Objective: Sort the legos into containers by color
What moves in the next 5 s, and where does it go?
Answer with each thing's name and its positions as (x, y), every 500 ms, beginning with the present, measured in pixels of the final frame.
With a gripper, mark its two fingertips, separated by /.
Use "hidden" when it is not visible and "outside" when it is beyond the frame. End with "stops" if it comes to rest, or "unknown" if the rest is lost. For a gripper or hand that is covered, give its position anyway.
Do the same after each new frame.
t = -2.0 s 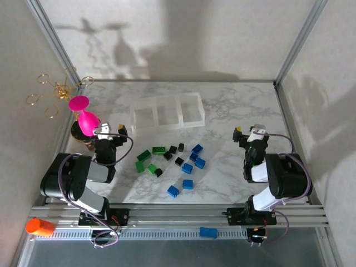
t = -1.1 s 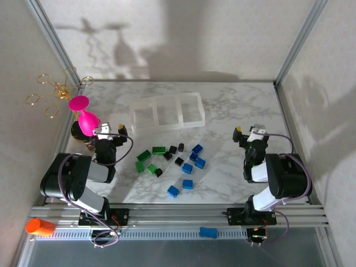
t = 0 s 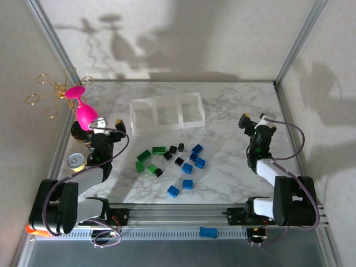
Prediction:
pink plastic wine glass: (83, 109) (83, 108) (88, 110) (89, 114) stops
translucent three-compartment tray: (167, 113) (167, 113) (167, 113) (167, 113) (167, 113) (167, 113) (167, 113) (167, 113) (167, 113) (170, 112) (174, 109)
robot's left gripper: (97, 125)/(117, 120) (100, 123)/(119, 117) (113, 132)/(131, 127) (121, 145)/(136, 139) (131, 159)/(146, 154) (133, 165)/(145, 162) (135, 166)/(142, 164) (138, 151)/(144, 150) (142, 123)/(148, 121) (144, 112)/(149, 111) (151, 112)/(156, 111)
robot's right gripper: (248, 115)/(266, 122) (240, 116)/(256, 124) (216, 129)/(232, 134) (198, 138)/(214, 140) (179, 153)/(195, 153) (177, 157)/(194, 156) (178, 157)/(195, 156) (179, 154)/(196, 154) (178, 148)/(195, 148) (179, 142)/(197, 143) (184, 139)/(201, 141)

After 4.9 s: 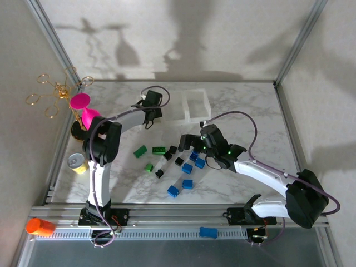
translucent three-compartment tray: (174, 109) (176, 108) (160, 117) (156, 119) stops
robot's left gripper: (150, 112)/(155, 111) (148, 112)/(158, 111) (142, 109)/(156, 106) (142, 117)/(155, 114) (136, 137)/(151, 134) (134, 150)/(150, 148) (138, 152)/(150, 151) (140, 153)/(147, 152) (142, 152)/(146, 152) (139, 134)/(143, 133) (134, 111)/(137, 111)
robot's right gripper: (183, 139)/(200, 141) (186, 139)/(203, 141) (187, 141)/(204, 142) (186, 143)/(203, 144) (182, 153)/(199, 153) stops

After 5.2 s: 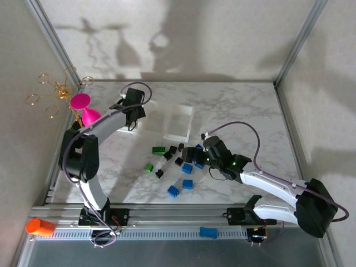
translucent three-compartment tray: (156, 119) (162, 119) (174, 120) stops
robot's left gripper: (133, 112)/(136, 111) (142, 115)/(145, 114) (149, 117)/(152, 116) (148, 117)/(154, 115) (145, 111)/(153, 109) (144, 138)/(153, 137) (142, 164)/(153, 163) (144, 166)/(153, 166) (145, 164)/(151, 164) (140, 137)/(147, 136) (141, 114)/(147, 113)
robot's right gripper: (184, 153)/(201, 154) (185, 153)/(202, 154) (186, 152)/(203, 153) (187, 151)/(204, 153) (187, 150)/(204, 151) (179, 159)/(196, 156) (172, 167)/(188, 162) (172, 166)/(188, 162) (173, 166)/(188, 161) (171, 157)/(187, 154) (172, 153)/(188, 150)

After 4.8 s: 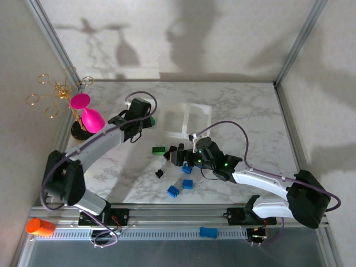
robot's left gripper: (138, 119)/(145, 117) (145, 111)/(150, 110) (145, 111)/(153, 109) (139, 109)/(150, 106) (143, 141)/(157, 136) (152, 148)/(166, 140) (155, 151)/(170, 143) (157, 149)/(171, 141) (143, 142)/(157, 135) (152, 146)/(166, 139) (156, 148)/(170, 142)
robot's right gripper: (172, 155)/(188, 153) (172, 152)/(188, 149) (175, 149)/(190, 147) (177, 150)/(193, 148) (178, 156)/(194, 154) (183, 156)/(198, 155) (185, 155)/(200, 155) (186, 154)/(201, 154) (186, 154)/(201, 154) (184, 155)/(199, 155) (186, 152)/(201, 152)

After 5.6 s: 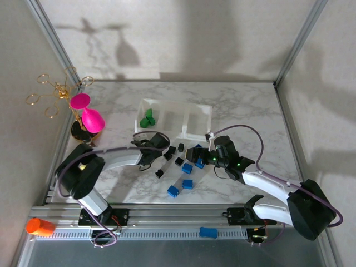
small green lego brick: (149, 113) (149, 113) (149, 113) (149, 113) (149, 113) hidden hidden (157, 112) stops
robot's left gripper: (138, 155)/(153, 149) (141, 148)/(155, 140) (144, 149)/(154, 144) (147, 148)/(153, 145) (145, 147)/(150, 144) (146, 115)/(153, 112) (144, 109)/(152, 107) (143, 114)/(153, 111) (152, 155)/(166, 155) (154, 170)/(167, 172) (159, 172)/(165, 173)
robot's right gripper: (187, 153)/(201, 153) (186, 154)/(200, 154) (186, 154)/(200, 154) (186, 154)/(200, 154) (186, 153)/(201, 154) (186, 151)/(200, 152) (186, 150)/(200, 151) (186, 150)/(201, 150) (184, 164)/(198, 162) (186, 169)/(201, 168) (186, 169)/(201, 168)

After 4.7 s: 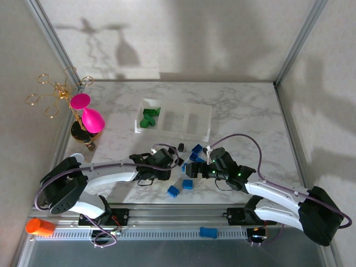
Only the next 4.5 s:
robot's left gripper: (156, 170)/(167, 172) (160, 172)/(165, 173) (162, 158)/(168, 158) (166, 123)/(172, 123) (169, 121)/(175, 121) (160, 133)/(169, 133) (160, 147)/(171, 150) (165, 154)/(175, 158) (166, 156)/(173, 158) (165, 151)/(171, 152)
robot's right gripper: (186, 169)/(201, 168) (187, 169)/(202, 168) (190, 161)/(205, 162) (196, 148)/(210, 152) (195, 148)/(209, 151) (189, 155)/(204, 155) (186, 163)/(201, 163) (187, 160)/(202, 161) stops

